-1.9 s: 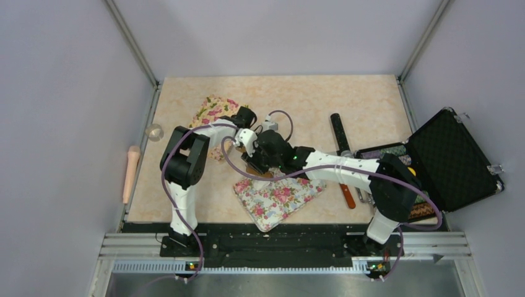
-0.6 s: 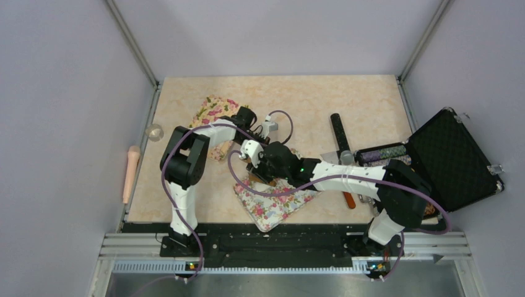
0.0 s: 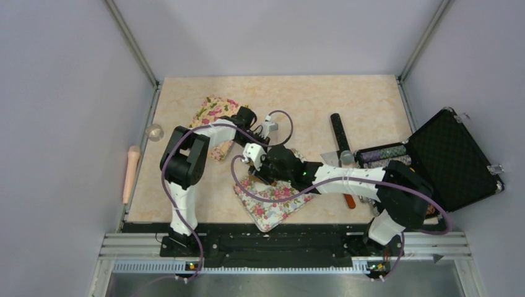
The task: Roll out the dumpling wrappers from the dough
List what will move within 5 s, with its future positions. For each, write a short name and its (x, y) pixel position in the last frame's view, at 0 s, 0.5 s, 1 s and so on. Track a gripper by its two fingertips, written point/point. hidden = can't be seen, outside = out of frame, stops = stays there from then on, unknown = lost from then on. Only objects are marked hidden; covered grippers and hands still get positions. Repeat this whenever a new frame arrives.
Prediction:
wooden double-ended roller: (261, 170) (260, 170) (259, 171) (259, 172) (260, 175) (261, 178) (262, 181) (263, 185) (265, 189) (267, 187) (269, 177)
left gripper: (259, 153)/(264, 150) (258, 154)/(263, 151) (257, 155)/(262, 152) (257, 156)/(262, 153) (257, 159)/(262, 156) (257, 161)/(262, 158) (258, 163)/(262, 160) stops
right gripper: (256, 174)/(264, 171) (257, 174)/(265, 171) (258, 175)/(265, 171) (258, 176)/(265, 172) (258, 179)/(265, 175) (258, 183)/(266, 179) (259, 186)/(267, 182) (259, 189)/(267, 185) (261, 192)/(269, 189) (263, 190)/(271, 186) (266, 178)/(274, 175)

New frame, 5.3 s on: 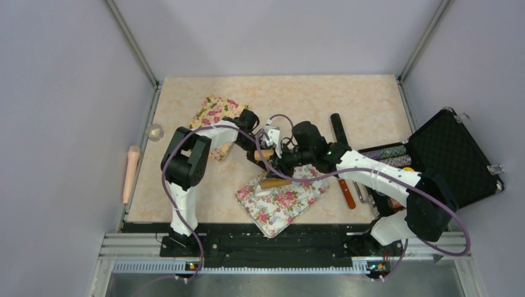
white floral tray: (282, 194) (283, 190) (282, 181) (277, 170) (277, 170) stops
wooden double-ended roller: (271, 170) (269, 164) (278, 151) (287, 139) (272, 141) (268, 153) (270, 155) (274, 153) (273, 147) (273, 140) (268, 144)
white dough piece: (264, 190) (267, 188) (268, 182) (263, 175) stops
left gripper: (262, 165)/(267, 162) (262, 164)/(267, 161) (260, 163)/(264, 159) (261, 154)/(260, 138) (266, 137)/(266, 126) (260, 141)/(262, 137) (258, 143)/(261, 139) stops
right gripper: (267, 170)/(276, 167) (266, 164)/(274, 162) (274, 152)/(282, 152) (283, 141)/(291, 143) (268, 143)/(276, 145) (264, 154)/(272, 157) (266, 156)/(274, 159) (270, 154)/(277, 157) (269, 148)/(277, 151) (269, 142)/(277, 144) (263, 146)/(272, 147)

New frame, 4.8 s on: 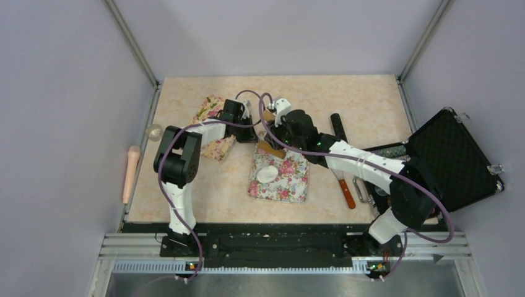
wooden double-ended roller: (272, 136) (263, 159) (268, 158) (272, 156) (274, 155) (275, 154) (276, 153) (277, 151) (279, 150) (274, 148) (267, 153)
right gripper: (268, 138)/(276, 140) (259, 160)/(267, 160) (264, 159)/(272, 159) (267, 158)/(276, 158) (269, 156)/(277, 157) (270, 156)/(278, 156) (271, 154)/(279, 155) (272, 153)/(280, 154) (274, 151)/(283, 152) (270, 151)/(278, 149) (263, 156)/(271, 155)

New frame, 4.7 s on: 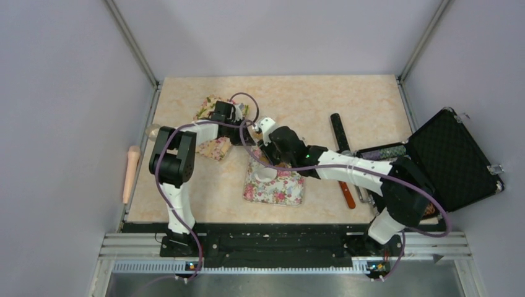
white floral tray: (276, 169) (276, 172) (278, 174) (276, 174) (276, 174) (280, 175) (281, 172) (282, 167) (286, 162) (283, 167) (281, 171)
wooden double-ended roller: (268, 148) (265, 159) (265, 163) (262, 165) (262, 167) (266, 173) (269, 186) (279, 173) (286, 162) (292, 155) (288, 148)
white dough piece: (265, 173) (264, 178) (266, 181) (265, 182) (265, 183) (270, 185) (271, 182) (275, 175) (285, 166) (291, 161) (291, 159)
left gripper: (250, 146)/(253, 143) (253, 146)/(255, 143) (254, 146)/(257, 143) (251, 146)/(254, 143) (250, 146)/(253, 143) (254, 150)/(257, 147) (256, 149)/(259, 146) (258, 144)/(261, 141) (260, 140)/(263, 137) (261, 142)/(264, 139) (261, 144)/(265, 142)
right gripper: (264, 151)/(272, 148) (261, 161)/(269, 161) (262, 164)/(270, 166) (259, 165)/(267, 166) (258, 167)/(267, 167) (263, 173)/(271, 174) (266, 185)/(275, 185) (276, 174)/(284, 173) (283, 165)/(291, 163) (288, 158)/(296, 155) (285, 153)/(292, 149)

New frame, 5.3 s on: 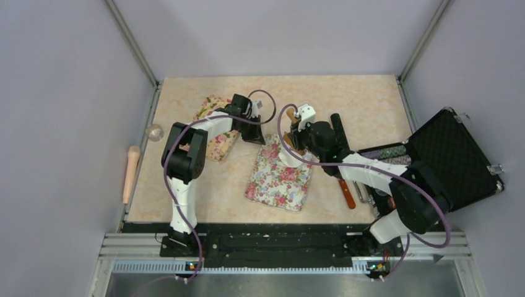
wooden double-ended roller: (293, 133) (295, 144) (295, 145) (291, 146) (285, 151) (278, 158) (270, 162) (271, 155) (290, 142) (290, 137) (290, 133)
white dough piece: (291, 158) (292, 157) (291, 157) (288, 157) (285, 159) (283, 162) (282, 162) (284, 156) (285, 150) stops
left gripper: (262, 145)/(266, 143) (262, 145)/(266, 143) (262, 145)/(266, 143) (260, 145)/(263, 141) (258, 144)/(261, 141) (257, 144)/(260, 142) (255, 144)/(258, 141) (252, 141)/(258, 137) (255, 137)/(268, 131) (266, 138)/(275, 134) (274, 140)/(280, 137)
right gripper: (290, 139)/(298, 138) (290, 148)/(298, 147) (289, 150)/(297, 149) (286, 151)/(294, 149) (280, 157)/(288, 154) (273, 164)/(281, 161) (266, 168)/(274, 165) (268, 159)/(276, 157) (285, 145)/(293, 145) (285, 140)/(292, 141) (285, 135)/(292, 138)

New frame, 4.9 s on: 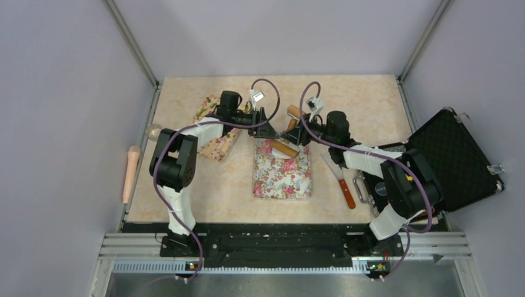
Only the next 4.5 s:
wooden double-ended roller: (290, 133) (291, 133) (292, 132) (292, 138) (293, 144) (293, 151) (292, 161) (292, 164) (291, 163) (290, 158)
left gripper: (273, 139)/(280, 136) (275, 142)/(281, 140) (276, 145)/(283, 144) (276, 150)/(282, 148) (275, 154)/(280, 151) (275, 157)/(281, 155) (276, 161)/(282, 160) (275, 162)/(282, 160) (274, 160)/(281, 159) (272, 155)/(279, 153)
right gripper: (285, 135)/(292, 138) (286, 134)/(294, 137) (287, 133)/(295, 136) (297, 136)/(307, 129) (305, 135)/(313, 123) (302, 141)/(306, 131) (297, 156)/(300, 148) (300, 163)/(299, 154) (302, 162)/(301, 153) (310, 156)/(308, 144)

